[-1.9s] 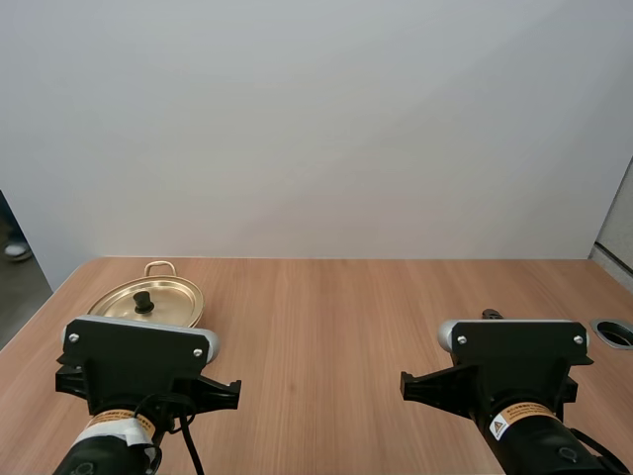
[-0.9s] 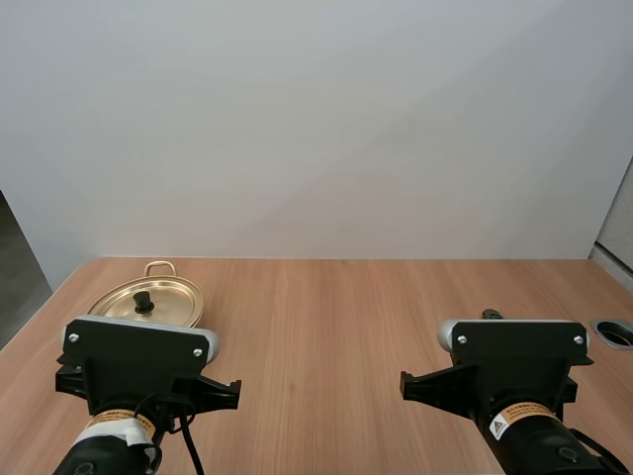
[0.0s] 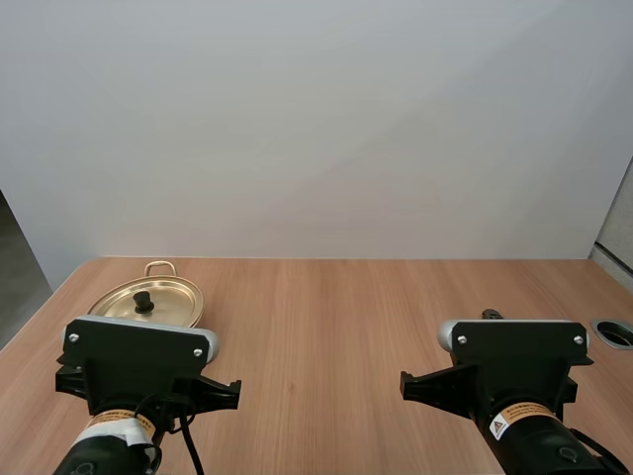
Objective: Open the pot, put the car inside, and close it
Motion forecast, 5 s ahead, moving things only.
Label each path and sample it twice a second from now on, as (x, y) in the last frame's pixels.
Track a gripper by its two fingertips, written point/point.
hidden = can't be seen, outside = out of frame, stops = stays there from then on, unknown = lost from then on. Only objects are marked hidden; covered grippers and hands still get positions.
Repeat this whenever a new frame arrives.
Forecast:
robot's left gripper: (179, 344)/(179, 344) (179, 342)/(179, 342) (173, 313)/(173, 313) (134, 171)/(134, 171) (111, 124)/(111, 124) (42, 144)/(42, 144) (76, 195)/(106, 199) (125, 198)/(177, 208) (133, 229)/(184, 231) (111, 267)/(162, 262) (112, 310)/(164, 304)
robot's right gripper: (461, 351)/(461, 351) (457, 350)/(457, 350) (467, 311)/(467, 311) (468, 206)/(468, 206) (480, 158)/(480, 158) (590, 166)/(590, 166) (607, 244)/(609, 244) (455, 228)/(503, 233) (459, 231)/(507, 234) (462, 238)/(511, 240) (463, 238)/(513, 240)

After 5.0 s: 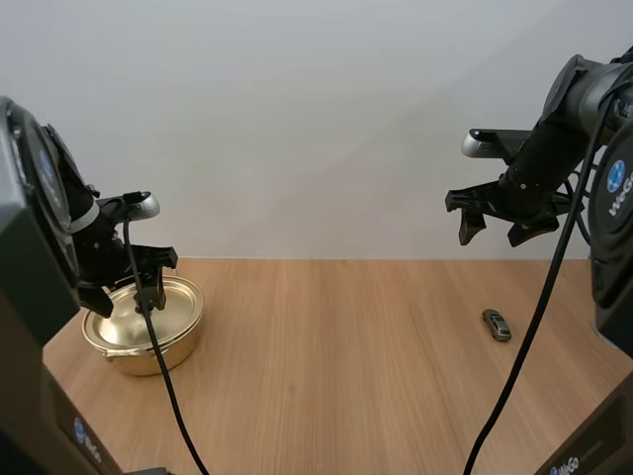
gold pot lid with black knob: (143, 312) (143, 312) (143, 312) (143, 312) (147, 311) (141, 257) (136, 204) stops
robot's left gripper: (112, 310)/(164, 304) (109, 294)/(159, 290) (117, 304)/(165, 301) (128, 296)/(174, 291) (140, 312)/(158, 309) (135, 242)/(153, 240) (127, 191)/(148, 191) stops
robot's right gripper: (463, 238)/(513, 240) (463, 239)/(512, 241) (463, 240)/(512, 243) (463, 241)/(512, 243) (465, 242)/(514, 244) (471, 243)/(520, 241) (472, 301)/(518, 301) (496, 318)/(543, 319) (488, 316)/(534, 319) (478, 326)/(522, 331) (486, 335)/(507, 337)

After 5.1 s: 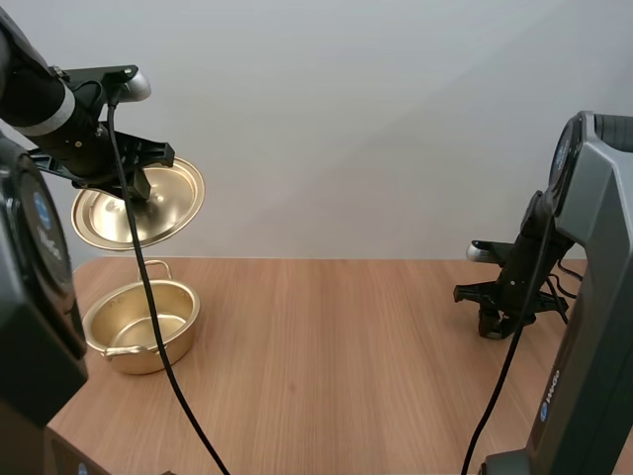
gold pot lid with black knob: (139, 203) (137, 163) (106, 133) (68, 137) (36, 146) (21, 147) (23, 139) (29, 129) (32, 128) (30, 128) (34, 137)
dark grey toy car: (492, 325) (438, 248) (349, 195) (270, 230) (216, 263) (163, 287) (151, 298) (150, 295) (153, 305) (148, 305) (144, 313)
robot's left gripper: (130, 191)/(150, 191) (134, 152)/(156, 154) (109, 105)/(136, 112) (63, 113)/(94, 123) (1, 122)/(36, 134) outside/(24, 134) outside/(21, 127) outside/(31, 118) outside/(38, 117) stops
robot's right gripper: (485, 335)/(506, 337) (446, 255)/(464, 258) (364, 194)/(380, 196) (253, 242)/(269, 238) (200, 268)/(217, 261) (151, 297)/(168, 286) (143, 310)/(158, 299) (144, 305)/(159, 293) (148, 316)/(162, 304) (139, 312)/(155, 301) (118, 340)/(148, 311)

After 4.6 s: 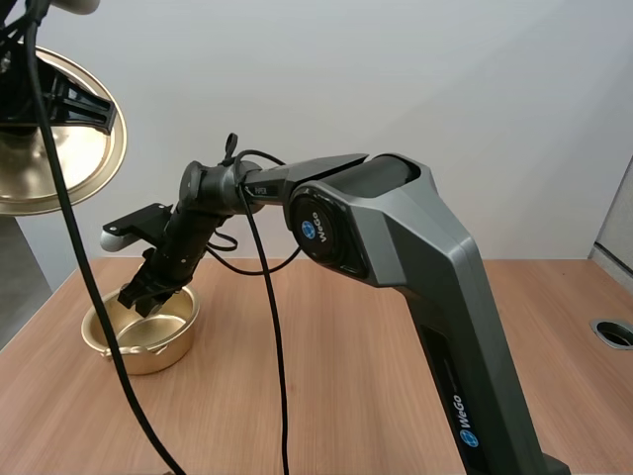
gold pot lid with black knob: (30, 129) (35, 139) (41, 148) (53, 168) (90, 225) (126, 282) (137, 297) (142, 305) stops
dark grey toy car: (146, 305) (143, 315) (139, 325) (136, 333) (134, 333) (132, 333) (132, 333) hidden hidden hidden hidden
robot's left gripper: outside/(36, 117) outside/(35, 117) outside/(29, 118) (34, 145)/(65, 152) (109, 229)/(129, 231) (123, 278)/(143, 280) (130, 287)/(148, 288) (136, 301)/(154, 301) (139, 313)/(156, 313) (135, 314)/(159, 314) (123, 288)/(168, 291)
robot's right gripper: (137, 313)/(153, 302) (122, 337)/(152, 307) (164, 288)/(181, 267) (271, 191)/(271, 191) (372, 66)/(373, 66) (391, 17)/(391, 17) outside stops

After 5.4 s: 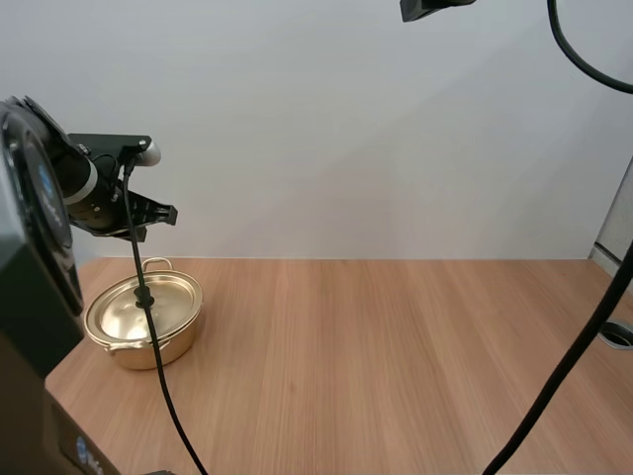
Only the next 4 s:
robot's left gripper: (139, 238)/(146, 239) (144, 199)/(144, 199) (140, 166)/(140, 166) (204, 191)/(204, 191) (159, 236)/(159, 236) (156, 273)/(157, 273) (180, 306)/(180, 306) (184, 338)/(184, 338) (184, 339)/(184, 339)
robot's right gripper: (406, 1)/(406, 1) (447, 58)/(447, 58) (435, 147)/(435, 147) (431, 217)/(431, 217) (422, 264)/(422, 264) (442, 272)/(442, 272) (467, 322)/(467, 322) (472, 348)/(472, 348) (465, 356)/(465, 356)

